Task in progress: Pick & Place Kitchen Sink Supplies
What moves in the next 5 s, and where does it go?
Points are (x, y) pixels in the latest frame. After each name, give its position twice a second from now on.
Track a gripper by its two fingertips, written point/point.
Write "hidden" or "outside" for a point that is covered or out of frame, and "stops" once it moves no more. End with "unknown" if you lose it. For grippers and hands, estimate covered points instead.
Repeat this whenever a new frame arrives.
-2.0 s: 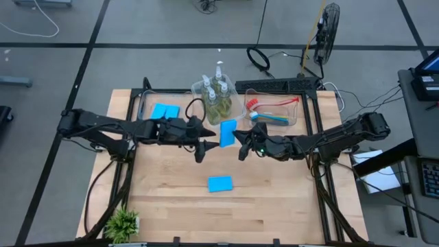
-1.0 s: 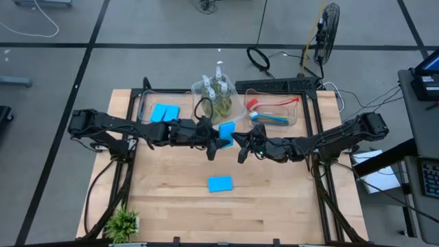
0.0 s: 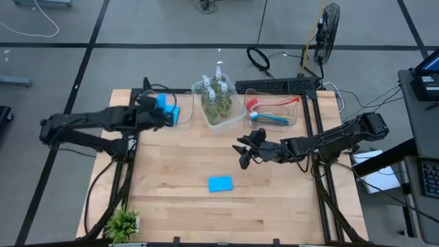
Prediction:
blue sponge: (160, 106) (169, 103) (176, 102) (180, 109) (182, 111) stops
robot's left gripper: (164, 108)/(165, 109) (171, 101)/(171, 101) (177, 105)/(177, 105) (181, 111)/(181, 111) (182, 111)/(184, 111) (175, 108)/(182, 110) (170, 107)/(177, 112) (168, 114)/(171, 122) (171, 122)/(173, 131) stops
robot's right gripper: (233, 146)/(237, 140) (233, 145)/(237, 139) (233, 144)/(237, 138) (233, 143)/(237, 137) (233, 142)/(237, 137) (231, 150)/(234, 144) (233, 165)/(233, 158) (230, 172)/(229, 164) (229, 180)/(228, 172) (228, 182)/(227, 175) (227, 181)/(227, 178)

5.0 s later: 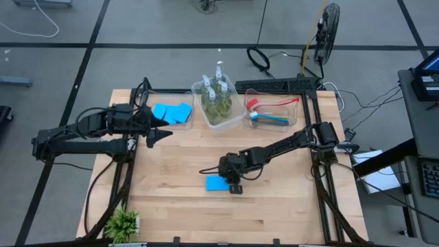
blue sponge: (217, 183) (215, 178) (212, 134) (213, 110) (214, 106) (212, 107) (210, 109) (202, 107) (184, 100) (174, 97) (175, 103)
robot's left gripper: (170, 124)/(173, 132) (170, 124)/(173, 133) (174, 125)/(176, 134) (196, 114)/(198, 126) (206, 107)/(211, 119) (206, 104)/(210, 115) (207, 107)/(209, 115) (209, 111)/(209, 112) (183, 96)/(183, 97) (173, 98)/(173, 98) (176, 103)/(177, 103)
robot's right gripper: (227, 181)/(227, 178) (225, 175)/(225, 175) (220, 135)/(220, 135) (225, 109)/(225, 109) (225, 109)/(225, 109) (222, 111)/(222, 111) (218, 114)/(218, 114) (218, 114)/(218, 114) (220, 123)/(224, 117) (239, 122)/(242, 114) (258, 121)/(262, 113)

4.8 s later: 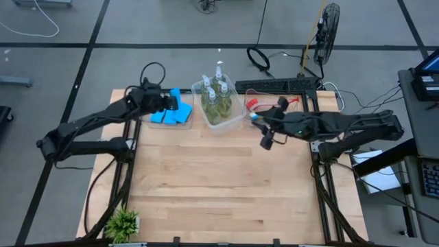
blue sponge: (175, 100) (176, 108) (174, 110) (173, 112) stops
robot's left gripper: (174, 100)/(175, 100) (177, 106)/(178, 106) (178, 109)/(178, 109) (177, 110)/(179, 110) (174, 109)/(181, 109) (168, 105)/(175, 105) (170, 101)/(172, 103) (167, 105)/(168, 113) (171, 116)/(171, 125) (165, 120)/(165, 130) (167, 124)/(167, 134)
robot's right gripper: (252, 121)/(255, 114) (267, 121)/(271, 114) (269, 121)/(272, 114) (269, 121)/(272, 114) (268, 120)/(272, 113) (268, 120)/(272, 113) (269, 120)/(273, 113) (283, 113)/(286, 107) (288, 118)/(292, 113) (294, 129)/(295, 124) (286, 138)/(287, 132)

